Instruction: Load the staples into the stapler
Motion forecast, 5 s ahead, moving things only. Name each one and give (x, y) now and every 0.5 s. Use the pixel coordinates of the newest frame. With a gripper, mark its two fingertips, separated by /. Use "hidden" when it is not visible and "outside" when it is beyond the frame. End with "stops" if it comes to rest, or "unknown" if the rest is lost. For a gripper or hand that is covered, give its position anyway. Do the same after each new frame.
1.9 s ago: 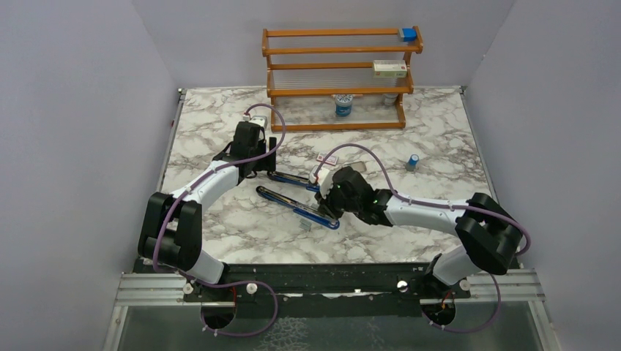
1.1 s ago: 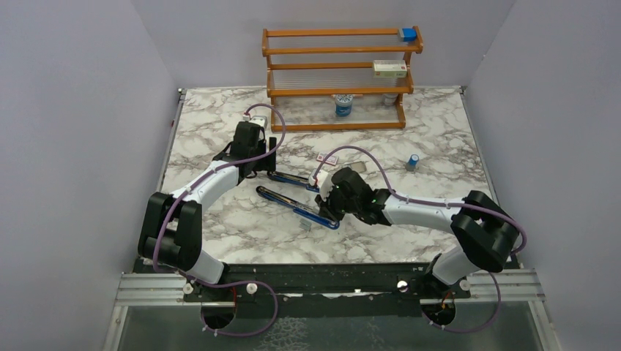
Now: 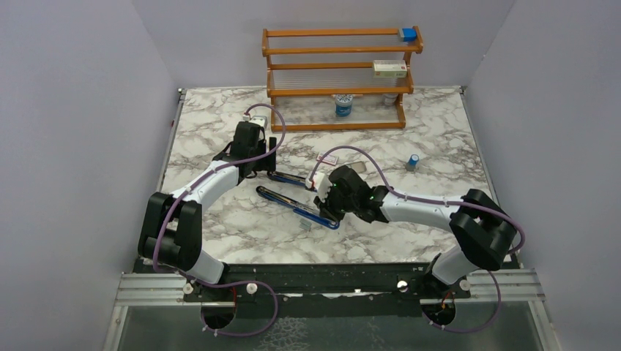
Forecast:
robot's left gripper: (251, 160)/(273, 162) (251, 160)/(273, 162) (251, 160)/(273, 162) (255, 167)/(276, 166) (260, 184)/(280, 181) (257, 197)/(277, 193) stops

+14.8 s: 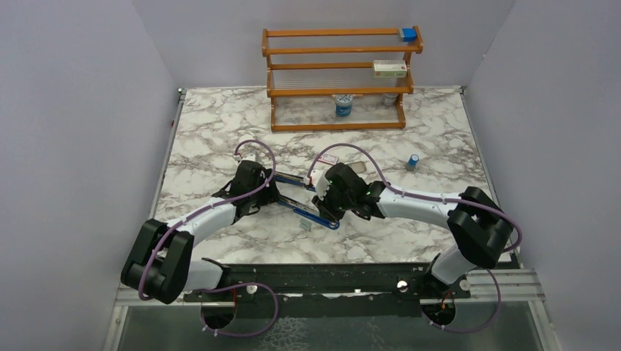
robot's left gripper: (259, 198)/(279, 193) (259, 198)/(279, 193) (259, 198)/(279, 193) (259, 198)/(279, 193) (259, 198)/(279, 193) (257, 179)/(278, 175) (245, 166)/(268, 164) stops
robot's right gripper: (320, 216)/(323, 212) (313, 209)/(316, 203) (309, 209)/(312, 203) (314, 210)/(317, 204) (320, 210)/(324, 204) (310, 216)/(313, 210) (309, 236)/(313, 229) (307, 236)/(312, 229) (303, 232)/(307, 225) (308, 231)/(313, 222) (302, 229)/(307, 221)

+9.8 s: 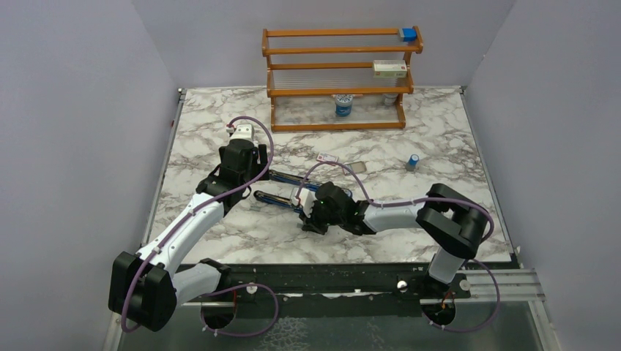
robot's left gripper: (240, 166)/(264, 166) (242, 165)/(266, 164) (251, 150)/(275, 150) (254, 149)/(278, 151) (262, 149)/(285, 155) (262, 149)/(286, 155) (263, 149)/(286, 156) stops
robot's right gripper: (303, 227)/(303, 226) (306, 194)/(306, 192) (333, 169)/(334, 167) (331, 178)/(331, 176) (328, 183)/(328, 181) (328, 183)/(328, 181) (330, 181)/(330, 180) (331, 183)/(331, 182) (331, 185)/(332, 184) (331, 185)/(331, 183) (330, 180)/(331, 179)

